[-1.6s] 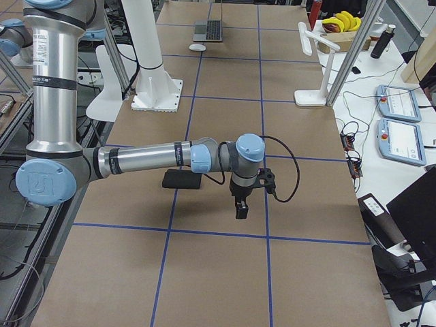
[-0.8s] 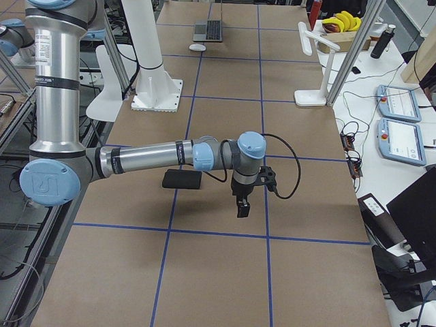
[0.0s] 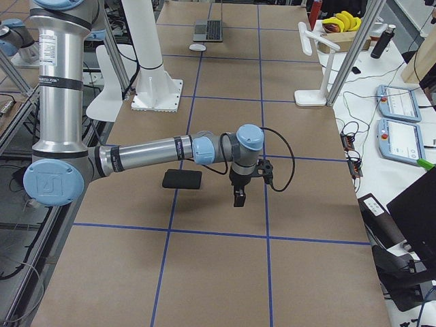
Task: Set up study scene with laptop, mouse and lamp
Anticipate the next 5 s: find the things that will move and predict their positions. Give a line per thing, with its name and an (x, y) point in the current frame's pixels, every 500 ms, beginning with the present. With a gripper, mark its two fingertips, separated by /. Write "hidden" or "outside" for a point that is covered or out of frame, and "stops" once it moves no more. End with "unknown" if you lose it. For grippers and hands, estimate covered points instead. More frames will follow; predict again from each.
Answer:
grey laptop: (209, 29) (209, 29) (209, 29) (209, 29) (209, 29) (209, 29) (209, 29) (209, 29) (215, 27) (221, 25) (228, 27)
green plastic tool: (427, 165) (415, 172) (403, 178) (392, 185) stops
robot's left gripper: outside outside outside outside outside (214, 2)/(224, 4) (213, 6)/(224, 8) (216, 8)/(224, 9) (224, 10)/(225, 10) (226, 9)/(227, 9) (234, 5)/(235, 5)
robot's right gripper: (234, 188)/(237, 207) (230, 184)/(232, 204) (228, 182)/(230, 201) (227, 182)/(229, 202) (225, 183)/(226, 202) (223, 183)/(225, 203) (220, 183)/(221, 203) stops

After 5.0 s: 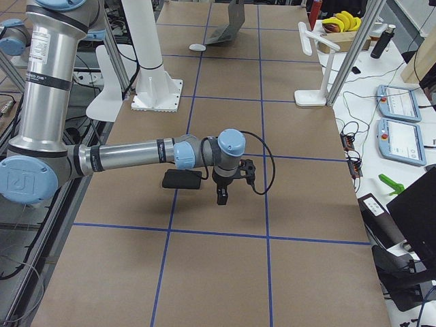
grey laptop: (228, 27) (235, 32) (241, 37) (247, 43) (249, 51) (252, 61) (256, 70) (260, 80) (264, 86) (268, 92) (269, 94)
robot's left gripper: (234, 6)/(235, 6) (246, 3)/(247, 3) (255, 7)/(256, 7) (261, 17)/(262, 17) (266, 28)/(266, 28) (265, 43)/(266, 43) (268, 53)/(269, 53) (274, 56)/(275, 56) (283, 60)/(284, 60) (279, 71)/(280, 71) (278, 76)/(278, 76)
robot's right gripper: (218, 182)/(220, 203) (217, 183)/(218, 204) (214, 185)/(215, 205) (210, 189)/(211, 210) (208, 191)/(208, 212) stops

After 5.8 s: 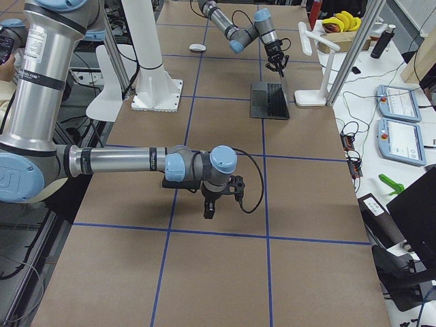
robot's left gripper: (282, 77)/(283, 77) (278, 76)/(288, 72) (268, 66)/(278, 62) (262, 52)/(271, 49) (267, 27)/(275, 25) (264, 20)/(270, 18) (262, 19)/(267, 18) (261, 17)/(266, 14) stops
robot's right gripper: (207, 195)/(206, 216) (207, 195)/(206, 216) (207, 195)/(206, 216) (209, 193)/(209, 214) (209, 190)/(208, 210) (205, 177)/(203, 197) (195, 167)/(194, 186) (188, 174)/(187, 193) (185, 172)/(184, 190) (182, 171)/(181, 189) (181, 172)/(180, 187)

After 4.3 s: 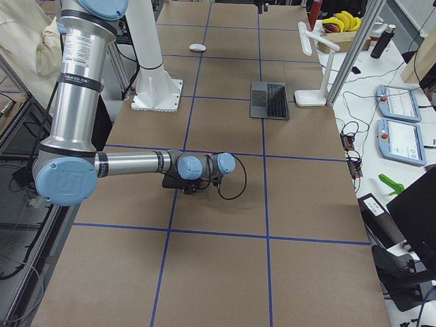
black mouse pad: (182, 179) (182, 177) (183, 174) (201, 172) (224, 169) (241, 162) (250, 150) (259, 138) (260, 128) (257, 119) (253, 119)
robot's left gripper: (260, 15)/(265, 13) (259, 14)/(264, 12) (259, 15)/(263, 12) (257, 14)/(262, 13) (263, 8)/(267, 7) (268, 5)/(272, 4) (264, 8)/(266, 10) (258, 10)/(259, 12) stops
robot's right gripper: (183, 171)/(182, 190) (181, 171)/(180, 189) (180, 175)/(180, 182) (191, 170)/(191, 170) (219, 164)/(219, 164) (237, 166)/(237, 166) (253, 157)/(253, 157) (258, 135)/(258, 135) (252, 119)/(252, 119) (250, 108)/(250, 108) (250, 107)/(250, 107)

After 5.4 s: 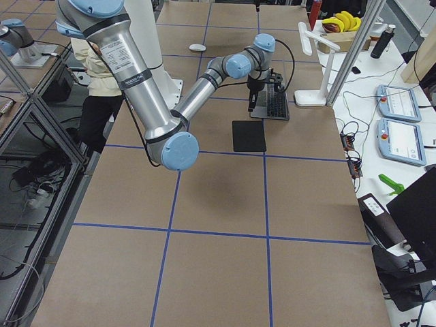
robot's left gripper: (256, 10)/(257, 13) (256, 10)/(257, 13) (255, 16)/(257, 18) (250, 23)/(251, 26) (237, 27)/(239, 30) (225, 33)/(226, 38) (215, 40)/(215, 46) (209, 43)/(208, 48) (204, 45)/(203, 50) (200, 46)/(199, 52) (198, 48)/(197, 53)
robot's right gripper: (251, 108)/(250, 112) (251, 102)/(250, 115) (248, 117)/(248, 129) (244, 138)/(247, 151) (239, 155)/(244, 169) (234, 165)/(240, 180) (231, 169)/(239, 184) stops

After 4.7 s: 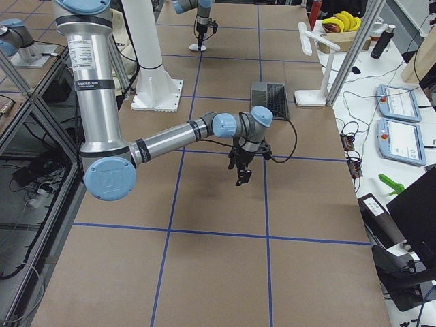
white computer mouse: (198, 48) (198, 48) (198, 48) (198, 48) (202, 49) (210, 52) (219, 58) (227, 66) (237, 77) (242, 90) (240, 103)
robot's left gripper: (199, 47)/(198, 53) (198, 48)/(196, 53) (197, 49)/(196, 53) (197, 48)/(196, 52) (200, 51)/(198, 54) (209, 53)/(209, 55) (218, 58)/(218, 61) (227, 68)/(227, 71) (237, 79)/(238, 83) (244, 89)/(246, 92) (241, 103)/(243, 107)
robot's right gripper: (230, 171)/(237, 186) (230, 171)/(237, 186) (230, 171)/(237, 186) (230, 171)/(237, 187) (229, 175)/(236, 190) (230, 177)/(238, 193) (231, 178)/(240, 194) (232, 180)/(240, 196) (232, 180)/(241, 196) (233, 179)/(241, 194) (233, 175)/(241, 191)

